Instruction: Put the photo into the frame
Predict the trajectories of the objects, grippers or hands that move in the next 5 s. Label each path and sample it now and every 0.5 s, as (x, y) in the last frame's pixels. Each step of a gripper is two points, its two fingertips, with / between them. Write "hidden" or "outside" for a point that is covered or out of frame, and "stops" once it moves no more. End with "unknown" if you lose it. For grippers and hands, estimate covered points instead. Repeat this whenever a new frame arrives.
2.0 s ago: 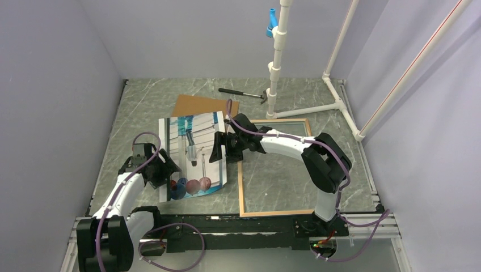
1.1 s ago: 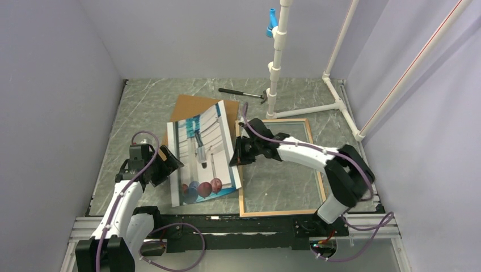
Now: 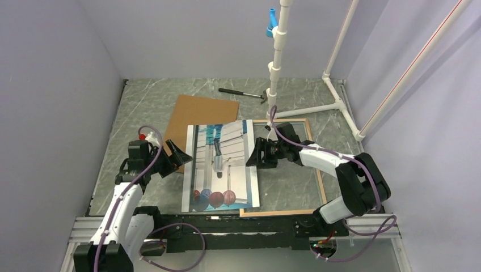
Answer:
printed photo: (220, 166) (214, 165) (216, 162) (235, 136) (280, 90) (293, 79) (291, 81) (290, 83) (279, 93) (277, 105) (277, 118)
brown backing board: (200, 135) (200, 135) (200, 135) (200, 135) (200, 135) (197, 136) (189, 137) (182, 137) (177, 138) stops
wooden picture frame: (280, 167) (280, 167) (280, 167) (280, 167) (280, 167) (276, 167) (268, 168) (259, 168) (255, 170) stops
robot's left gripper: (179, 167)/(192, 158) (183, 152)/(195, 147) (184, 153)/(197, 148) (191, 160)/(204, 155) (217, 170)/(232, 167) (233, 167)/(244, 167) (236, 169)/(237, 169) (220, 171)/(221, 171) (204, 168)/(225, 163) (198, 161)/(219, 156) (196, 165)/(217, 160)
robot's right gripper: (247, 164)/(256, 166) (246, 161)/(251, 163) (244, 166)/(245, 167) (253, 143)/(254, 143) (292, 112)/(292, 112) (303, 111)/(303, 111) (304, 111)/(304, 111) (298, 112)/(298, 112) (289, 115)/(289, 115) (288, 121)/(289, 121) (292, 125)/(292, 125)

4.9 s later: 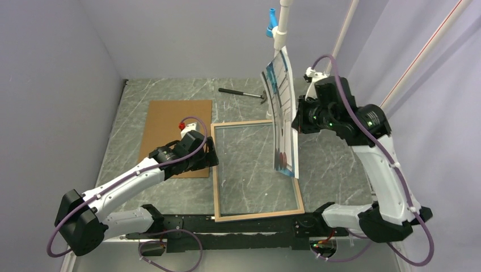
printed photo: (283, 114) (259, 131) (238, 151) (233, 154) (234, 155) (234, 155) (234, 154) (233, 153) (232, 157) (235, 163) (241, 167)
robot's left gripper: (196, 165)/(217, 160) (196, 165)/(217, 160) (192, 166)/(212, 160) (190, 168)/(206, 159) (192, 170)/(206, 160) (201, 177)/(209, 167) (208, 170)/(210, 168) (209, 166)/(209, 166) (206, 164)/(206, 164) (207, 172)/(207, 172) (210, 167)/(210, 167)
robot's right gripper: (293, 125)/(294, 125) (269, 136)/(270, 136) (243, 154)/(248, 153) (214, 156)/(228, 153) (215, 159)/(229, 159) (233, 148)/(246, 150) (237, 145)/(249, 148) (240, 147)/(253, 149) (245, 145)/(259, 146) (247, 143)/(262, 144) (251, 141)/(265, 142)

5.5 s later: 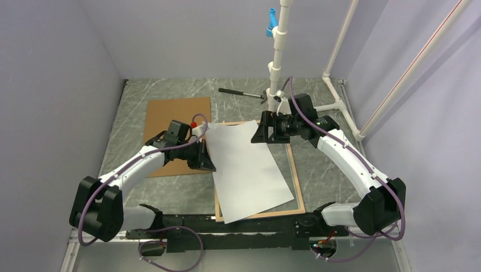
printed photo: (247, 170) (252, 167) (258, 166) (260, 166) (258, 167) (257, 169) (257, 169) (265, 168) stops
wooden picture frame: (255, 170) (255, 170) (255, 170) (255, 170) (255, 170) (255, 170) (255, 170) (264, 168) (268, 168) stops
robot's left gripper: (215, 169)/(215, 169) (221, 164)/(221, 164) (226, 162)/(226, 162) (230, 162)/(230, 162) (220, 162)/(231, 161) (205, 154)/(223, 155) (210, 170)/(220, 170) (226, 169)/(230, 170) (219, 166)/(238, 167) (187, 156)/(203, 149) (145, 164)/(162, 150)
robot's right gripper: (252, 140)/(267, 141) (253, 139)/(268, 140) (254, 139)/(269, 140) (255, 138)/(270, 139) (255, 139)/(270, 140) (255, 140)/(269, 141) (255, 141)/(269, 142) (256, 141)/(270, 141) (255, 141)/(270, 142) (238, 149)/(253, 150) (210, 155)/(226, 154)

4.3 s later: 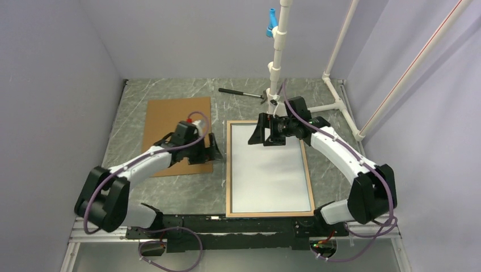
brown backing board: (177, 136) (177, 136) (177, 136) (177, 136) (177, 136) (178, 136) (180, 134) (182, 133) (197, 139) (212, 146) (214, 145)
robot's left gripper: (205, 161)/(222, 158) (159, 158)/(174, 146) (131, 171)/(149, 156) (138, 171)/(156, 159) (156, 165)/(171, 155) (142, 158)/(161, 147) (136, 162)/(153, 150) (145, 158)/(160, 147) (160, 157)/(175, 148) (168, 175)/(186, 165) (174, 173)/(189, 162)
robot's right gripper: (248, 142)/(263, 144) (219, 155)/(235, 154) (205, 158)/(222, 158) (199, 157)/(216, 158) (197, 157)/(213, 158) (198, 157)/(214, 157) (198, 156)/(214, 156) (199, 154)/(215, 155) (209, 159)/(227, 158) (233, 170)/(252, 168) (235, 154)/(249, 156)

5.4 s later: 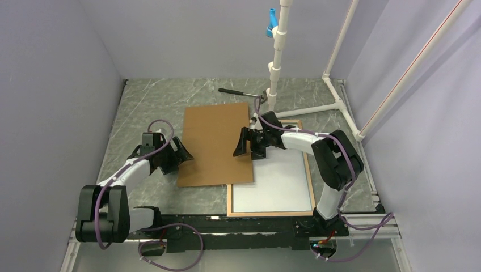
brown backing board: (216, 144) (215, 141) (215, 133) (222, 128) (216, 129) (207, 133) (199, 136) (190, 139) (187, 143) (185, 147) (189, 136)
robot's left gripper: (178, 168)/(193, 158) (177, 166)/(192, 157) (169, 161)/(186, 152) (169, 136)/(187, 127) (171, 143)/(188, 134) (176, 139)/(190, 130) (178, 136)/(191, 128) (178, 138)/(191, 129) (172, 141)/(182, 136) (171, 144)/(171, 144) (163, 140)/(163, 140)
robot's right gripper: (234, 155)/(246, 158) (241, 153)/(242, 154) (238, 135)/(238, 135) (237, 127)/(238, 127) (228, 128)/(228, 127) (208, 140)/(221, 135) (193, 147)/(210, 140) (191, 149)/(207, 142) (213, 135)/(229, 132) (214, 137)/(230, 135) (229, 138)/(246, 138)

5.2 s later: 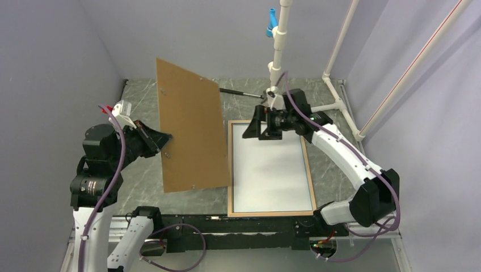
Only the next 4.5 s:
printed photo: (271, 168) (271, 168) (271, 168) (271, 168) (271, 168) (271, 168) (271, 168) (271, 168) (268, 168) (254, 168)
brown backing board: (194, 128) (221, 118) (225, 118) (228, 117) (238, 116) (253, 114) (270, 114) (282, 116) (284, 119) (277, 121)
wooden picture frame: (270, 168) (270, 168) (270, 168) (270, 168) (270, 168) (270, 168) (270, 168) (270, 168) (267, 168) (253, 169)
robot's left gripper: (171, 134)/(171, 134) (185, 129)/(185, 129) (188, 128)/(188, 128) (189, 127)/(189, 127) (189, 129)/(190, 129) (180, 135)/(192, 129) (190, 150)/(206, 141) (221, 158)/(236, 156) (230, 165)/(231, 165) (213, 167)/(214, 167)
robot's right gripper: (243, 135)/(259, 138) (263, 127)/(269, 132) (268, 121)/(264, 123) (269, 122)/(266, 123) (267, 124)/(267, 124) (273, 110)/(274, 110) (292, 116)/(292, 116) (302, 117)/(302, 117) (303, 118)/(303, 118) (297, 121)/(297, 121)

